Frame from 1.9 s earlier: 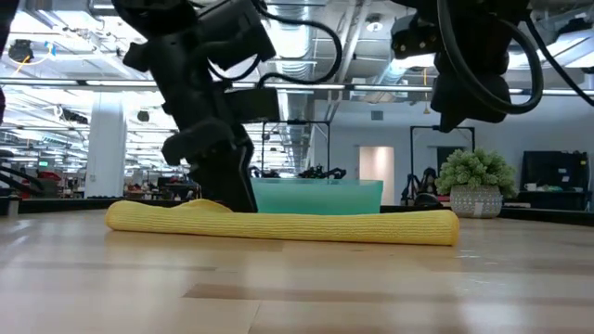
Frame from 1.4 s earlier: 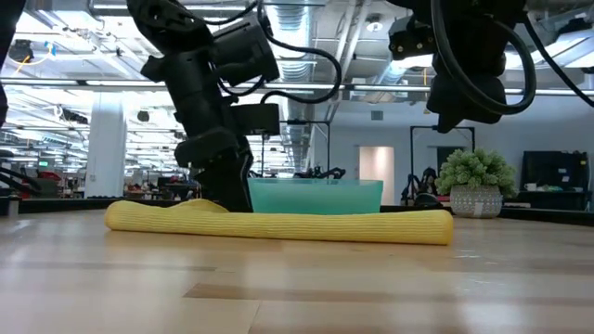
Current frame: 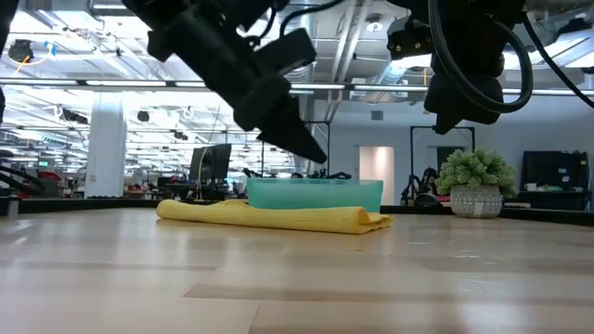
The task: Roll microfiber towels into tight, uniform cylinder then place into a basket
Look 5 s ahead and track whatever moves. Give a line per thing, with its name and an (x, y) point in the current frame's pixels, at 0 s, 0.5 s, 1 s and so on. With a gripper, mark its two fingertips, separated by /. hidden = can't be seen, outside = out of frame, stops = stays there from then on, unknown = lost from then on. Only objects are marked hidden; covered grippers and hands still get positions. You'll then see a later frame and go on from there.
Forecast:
yellow microfiber towel: (275, 217) (275, 217) (278, 221) (250, 227) (180, 228) (146, 228) (146, 228) (146, 228) (170, 229) (194, 230) (209, 232)
robot's left gripper: (321, 156)/(324, 160) (333, 194)/(337, 202) (313, 227)/(311, 241) (241, 249)/(212, 274) (138, 201)/(90, 222) (155, 110)/(141, 130) (161, 136)/(160, 137) (205, 181)/(205, 181) (238, 224)/(238, 224) (304, 224)/(304, 224) (263, 156)/(263, 156)
robot's right gripper: (441, 134)/(442, 125) (439, 136)/(440, 127) (438, 136)/(440, 127) (434, 137)/(436, 129) (433, 138)/(434, 129) (431, 139)/(432, 130) (429, 140)/(431, 131) (415, 145)/(417, 137) (414, 146)/(416, 138) (414, 146)/(416, 138) (443, 137)/(443, 128)

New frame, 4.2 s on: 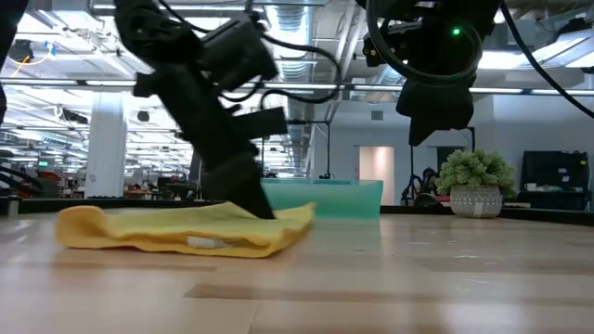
yellow microfiber towel: (186, 229) (200, 231) (215, 233) (221, 234) (221, 234) (221, 234) (221, 234) (222, 233) (225, 233) stops
robot's left gripper: (268, 227)/(268, 227) (308, 195)/(308, 195) (223, 145)/(223, 145) (143, 164)/(143, 164) (98, 166)/(81, 165) (111, 156)/(68, 156) (116, 213)/(74, 227) (131, 248)/(93, 265) (140, 252)/(111, 265) (137, 258)/(112, 266) (138, 257)/(112, 266)
robot's right gripper: (413, 146)/(415, 138) (416, 146)/(417, 138) (460, 134)/(460, 124) (407, 140)/(406, 136) (351, 100)/(348, 104) (323, 93)/(314, 98) (307, 92)/(295, 106) (293, 177)/(274, 174) (303, 272)/(285, 256) (319, 287)/(311, 270) (311, 269)/(310, 267)

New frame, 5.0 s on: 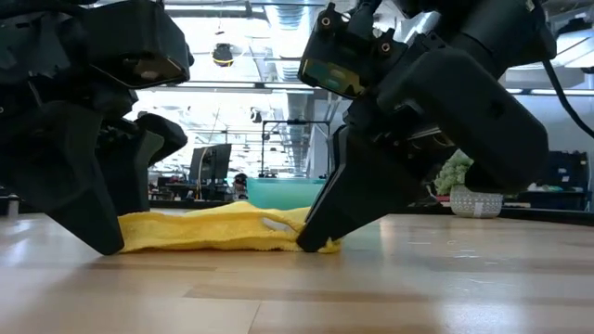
yellow microfiber towel: (225, 229) (232, 192) (247, 152) (280, 172) (297, 205) (307, 215) (321, 220) stops
robot's left gripper: (138, 257)/(112, 266) (106, 222)/(105, 222) (100, 101)/(99, 101) (200, 113)/(200, 113) (227, 174)/(227, 174) (231, 182)/(231, 182) (240, 178)/(233, 187) (239, 173)/(226, 183) (295, 180)/(285, 187) (263, 213)/(252, 220) (253, 219)/(243, 225)
robot's right gripper: (311, 269)/(310, 267) (327, 226)/(326, 225) (310, 64)/(310, 65) (358, 109)/(358, 109) (367, 179)/(367, 178) (362, 199)/(363, 197) (377, 207)/(381, 198) (386, 194)/(392, 177) (386, 177)/(388, 164) (369, 200)/(371, 193) (383, 210)/(384, 207)

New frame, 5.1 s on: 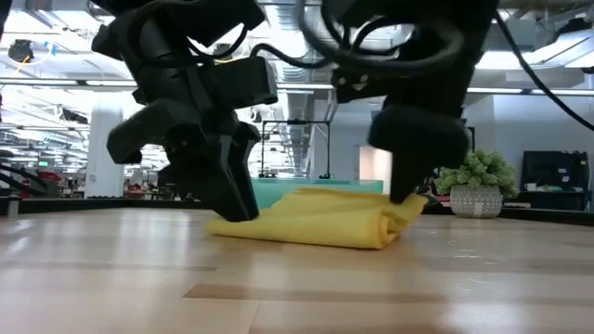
yellow microfiber towel: (321, 221) (364, 206) (356, 216) (355, 218) (355, 218) (355, 218) (342, 217) stops
robot's left gripper: (255, 217)/(245, 224) (273, 188)/(263, 198) (302, 179)/(293, 186) (302, 187)/(296, 194) (310, 186)/(303, 191) (304, 228)/(298, 237) (290, 232)/(294, 228) (257, 144)/(256, 145) (229, 118)/(219, 120) (234, 130)/(220, 135) (230, 124)/(210, 123)
robot's right gripper: (393, 204)/(394, 202) (395, 147)/(396, 146) (395, 194)/(396, 191) (408, 204)/(411, 192) (416, 186)/(419, 175) (454, 141)/(456, 128) (469, 107)/(473, 99) (490, 91)/(491, 81) (510, 139)/(509, 131) (445, 147)/(438, 141) (427, 149)/(412, 148)

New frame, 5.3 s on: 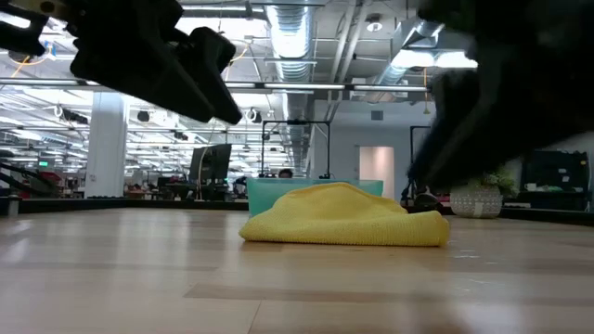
yellow microfiber towel: (342, 219) (342, 219) (342, 219) (341, 219) (341, 218) (317, 217) (283, 212) (281, 213) (321, 230) (316, 221) (300, 208)
robot's left gripper: (238, 118)/(211, 116) (269, 160)/(245, 176) (285, 221)/(266, 245) (281, 235)/(267, 254) (276, 245)/(270, 255) (244, 247)/(243, 248) (183, 219)/(182, 217) (173, 199)/(173, 195) (118, 221)/(121, 218) (136, 187)/(135, 187) (130, 155)/(121, 156)
robot's right gripper: (429, 184)/(409, 176) (435, 194)/(410, 182) (429, 224)/(413, 209) (430, 241)/(417, 225) (412, 269)/(406, 251) (407, 246)/(406, 245) (383, 214)/(382, 215) (387, 215)/(387, 216) (507, 233)/(505, 235) (428, 205)/(427, 208) (388, 175)/(387, 180)

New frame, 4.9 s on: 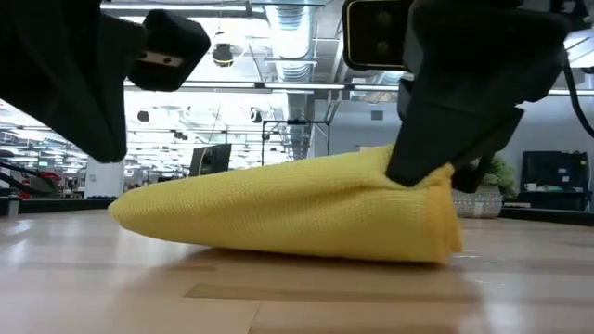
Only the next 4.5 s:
yellow microfiber towel: (302, 209) (293, 206) (292, 206) (301, 211) (311, 216) (326, 221) (365, 225) (368, 226) (372, 227) (375, 227)
robot's left gripper: (125, 157)/(122, 157) (151, 161)/(87, 169) (119, 205)/(19, 222) (137, 254)/(39, 280) (190, 226)/(133, 251) (233, 195)/(196, 218) (269, 205)/(250, 219) (267, 219)/(244, 227) (270, 222)/(257, 227) (273, 221)/(261, 226)
robot's right gripper: (396, 175)/(395, 179) (353, 154)/(354, 158) (353, 174)/(353, 175) (357, 187)/(358, 188) (363, 192)/(364, 195) (383, 209)/(383, 210) (389, 213)/(389, 214) (389, 211)/(390, 216) (377, 208)/(378, 217) (380, 209)/(381, 218)

